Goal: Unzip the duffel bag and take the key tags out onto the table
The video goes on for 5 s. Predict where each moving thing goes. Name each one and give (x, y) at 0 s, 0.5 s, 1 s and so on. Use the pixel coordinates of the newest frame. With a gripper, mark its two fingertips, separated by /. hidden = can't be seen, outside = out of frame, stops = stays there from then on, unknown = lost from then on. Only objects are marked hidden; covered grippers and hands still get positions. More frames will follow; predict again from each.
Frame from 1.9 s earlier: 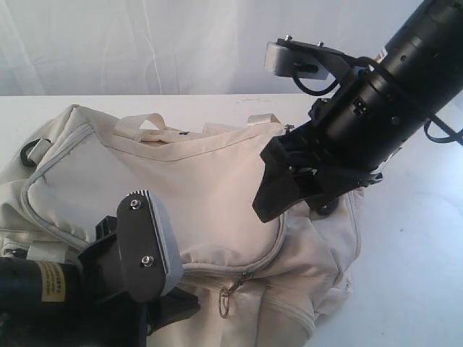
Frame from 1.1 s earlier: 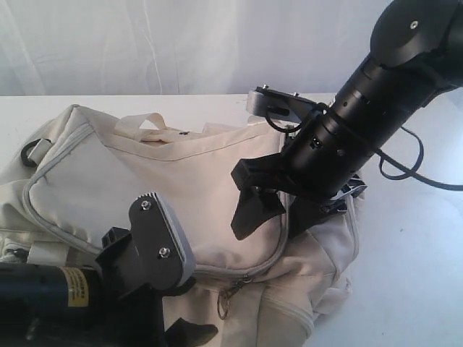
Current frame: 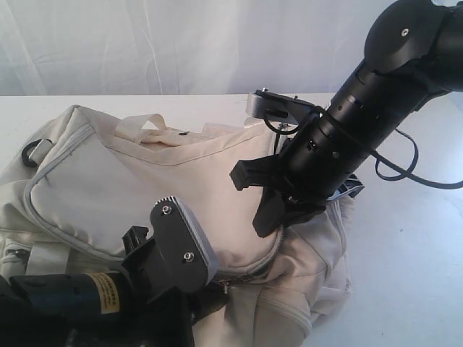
robot's left gripper: (228, 290)/(235, 302) (216, 321)/(218, 327) (144, 285)/(146, 289) (31, 258)/(33, 262) outside (6, 229)/(9, 232) (13, 208)/(15, 210) outside outside outside outside/(1, 137)
robot's right gripper: (254, 232)/(257, 232) (255, 232)/(258, 232) (285, 225)/(288, 224) (296, 215)/(299, 215) (296, 212)/(300, 212) (269, 198)/(302, 188) (202, 167)/(225, 136) (81, 231)/(113, 175) (55, 262)/(77, 213) (68, 248)/(70, 245) (67, 251)/(69, 248)

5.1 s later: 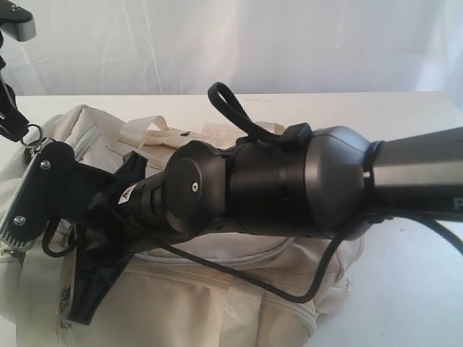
beige duffel bag: (179, 230) (179, 230) (179, 230) (179, 230) (179, 230) (179, 230) (179, 230) (179, 230) (180, 225) (181, 214) (181, 213)
robot's left gripper: (13, 129)/(16, 130) (48, 108)/(50, 109) (73, 91)/(75, 92) (93, 102)/(95, 103) (60, 62)/(91, 75) outside outside outside outside (38, 239)/(40, 241) (67, 230)/(69, 231)
robot's right gripper: (67, 251)/(69, 248) (68, 253)/(69, 250) (70, 258)/(72, 255) (71, 262)/(73, 259) (69, 273)/(75, 261) (60, 281)/(96, 223) (169, 294)/(190, 243) (184, 272)/(189, 259) (203, 154)/(205, 151) (258, 75)/(260, 73) (260, 103)/(262, 102)

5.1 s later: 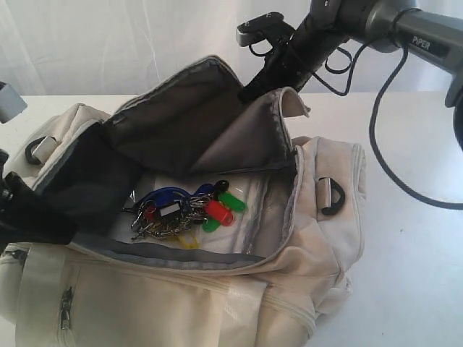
ring of coloured key tags: (187, 213) (187, 213) (187, 213) (187, 213) (180, 219) (194, 180) (262, 116) (356, 99) (381, 180) (387, 241) (387, 261)
robot's left gripper: (67, 231)/(69, 233) (76, 197)/(78, 198) (76, 207)/(78, 209) stops
robot's right gripper: (253, 110)/(261, 106) (216, 80)/(244, 75) (176, 206)/(199, 187) (153, 219)/(179, 201) (164, 221)/(167, 218) (182, 150)/(185, 148) (246, 35)/(250, 34) outside (424, 131)/(429, 131) (377, 198)/(381, 198) (362, 214)/(387, 220)

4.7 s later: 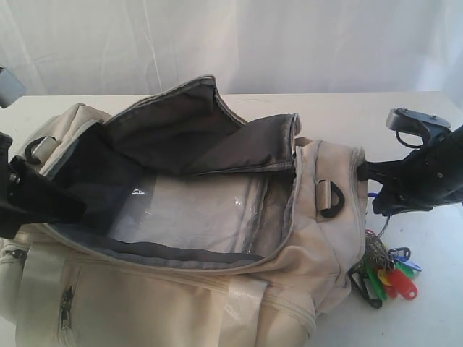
robot's left gripper: (76, 211)/(78, 212) (78, 209)/(79, 210) (64, 199)/(66, 200) outside outside outside outside outside outside outside outside
robot's right gripper: (373, 212)/(377, 213) (362, 211)/(400, 217) (418, 122)/(462, 122) outside outside stops

